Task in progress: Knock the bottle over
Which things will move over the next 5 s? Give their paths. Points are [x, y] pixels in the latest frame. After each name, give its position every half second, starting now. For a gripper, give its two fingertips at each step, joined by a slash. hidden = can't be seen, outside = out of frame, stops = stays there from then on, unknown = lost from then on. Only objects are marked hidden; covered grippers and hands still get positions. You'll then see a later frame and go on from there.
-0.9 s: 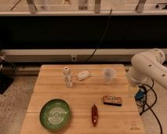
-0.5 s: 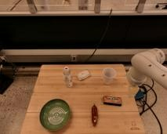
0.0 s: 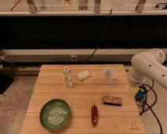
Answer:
robot's right gripper: [130, 97]/[125, 78] [130, 97]/[125, 78] [127, 95]/[122, 77] [119, 90]/[113, 72] [112, 88]/[105, 71] [105, 87]/[98, 70] [101, 87]/[93, 70] [98, 87]/[89, 70] [94, 83]/[89, 73] [91, 80]/[88, 75] [87, 77]/[86, 76]

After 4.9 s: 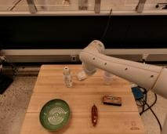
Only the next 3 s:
robot's right gripper: [88, 77]/[87, 76] [83, 76]/[82, 75] [77, 75]/[76, 74] [73, 74]/[73, 73] [70, 73]/[69, 72] [65, 72]/[65, 71] [64, 72]/[63, 72]

